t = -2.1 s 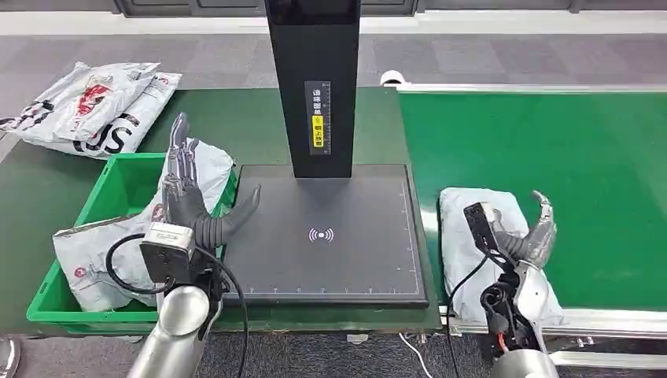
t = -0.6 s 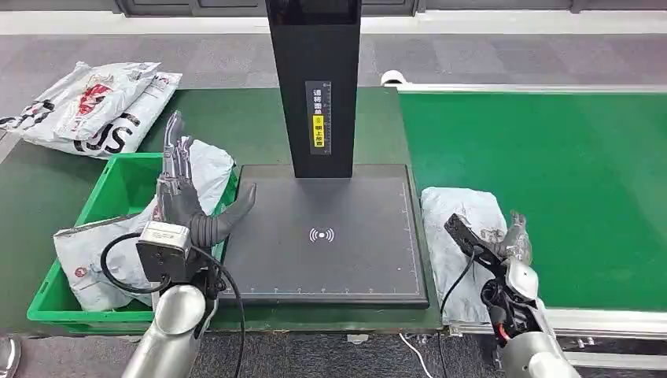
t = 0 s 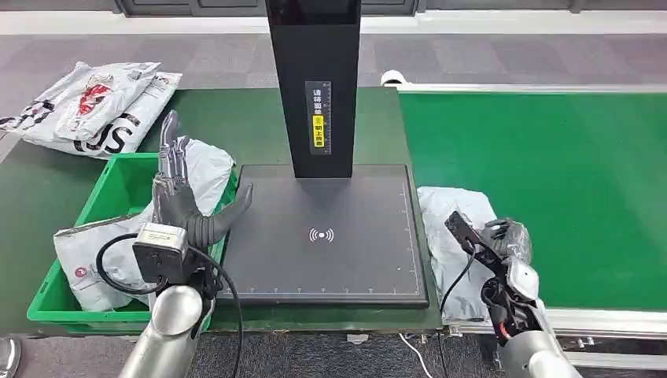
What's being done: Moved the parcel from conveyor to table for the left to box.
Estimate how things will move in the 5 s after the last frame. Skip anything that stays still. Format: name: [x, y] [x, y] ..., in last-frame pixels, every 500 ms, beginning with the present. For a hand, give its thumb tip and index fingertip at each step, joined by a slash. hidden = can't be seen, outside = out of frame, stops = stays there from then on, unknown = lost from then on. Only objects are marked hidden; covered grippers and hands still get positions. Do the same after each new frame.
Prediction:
white plastic mailer parcel: [464, 254] [462, 252] [461, 251] [457, 250] [453, 248] [451, 247] [467, 204] [495, 149] [497, 158] [368, 191] [347, 209]
left robot hand: [251, 184]/[174, 111] [248, 182]/[170, 110] [247, 185]/[167, 112] [247, 186]/[166, 112] [246, 181]/[167, 108] [245, 181]/[166, 108] [247, 182]/[165, 110] [250, 185]/[166, 113] [253, 183]/[170, 113] [247, 170]/[165, 101] [251, 168]/[170, 97]
right robot hand: [483, 234]/[487, 223] [479, 233]/[484, 223] [474, 228]/[489, 221] [474, 239]/[503, 206] [463, 243]/[479, 219] [455, 236]/[469, 221] [474, 206]/[497, 195] [510, 174]/[547, 164] [515, 173]/[554, 167] [375, 168]/[396, 148] [351, 188]/[362, 157]

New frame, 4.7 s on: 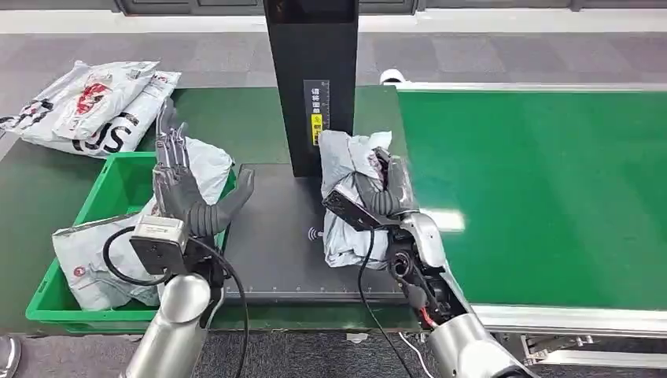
white plastic mailer parcel: [356, 197] [341, 217] [348, 226] [354, 229] [355, 230] [355, 230] [353, 230] [341, 223] [326, 209] [310, 177] [256, 185]
left robot hand: [250, 169]/[168, 98] [251, 167]/[171, 96] [252, 173]/[172, 101] [267, 194]/[199, 124] [298, 212]/[263, 152] [332, 227]/[335, 180] [348, 233]/[372, 196] [335, 227]/[342, 206] [322, 210]/[321, 188] [292, 171]/[287, 137] [235, 178]/[224, 138]
right robot hand: [357, 174]/[376, 150] [347, 197]/[353, 162] [357, 201]/[374, 139] [436, 199]/[529, 139] [498, 203]/[600, 162] [551, 208]/[642, 188] [585, 211]/[665, 204] [591, 212]/[665, 208] [593, 213]/[665, 209] [593, 214]/[665, 211] [596, 222]/[665, 220]

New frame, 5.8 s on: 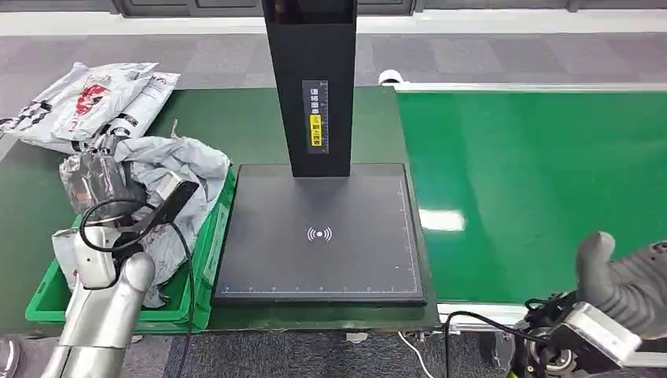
white plastic mailer parcel: [169, 198] [165, 212] [161, 225] [158, 230] [157, 203] [164, 191] [182, 205] [182, 209] [180, 210] stops
left robot hand: [143, 190]/[122, 140] [141, 200]/[116, 147] [140, 210]/[109, 153] [135, 212]/[93, 152] [116, 179]/[36, 120] [96, 138]/[8, 96] [75, 87]/[22, 86] [129, 94]/[94, 97] [206, 139]/[180, 136] [265, 183]/[245, 169] [261, 200]/[250, 162]
right robot hand: [602, 234]/[665, 236] [603, 235]/[665, 237] [603, 236]/[665, 239] [602, 237]/[665, 240] [596, 235]/[665, 237] [590, 232]/[665, 231] [581, 227]/[665, 220] [544, 214]/[653, 186] [490, 211]/[579, 174] [443, 214]/[504, 173] [424, 220]/[476, 176]

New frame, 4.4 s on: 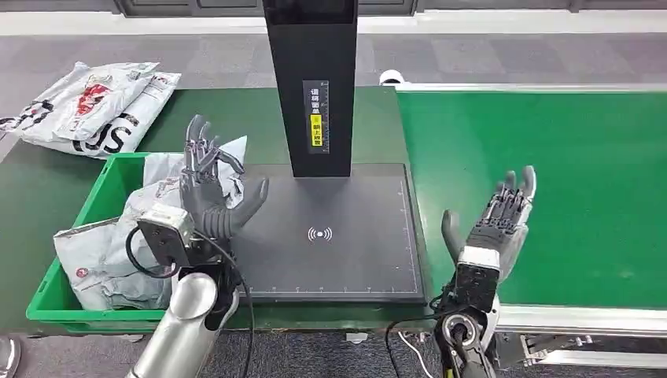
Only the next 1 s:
left robot hand: [265, 179]/[243, 171] [268, 198]/[253, 161] [232, 205]/[239, 168]
right robot hand: [448, 212]/[511, 172] [424, 220]/[476, 176] [423, 219]/[476, 175]

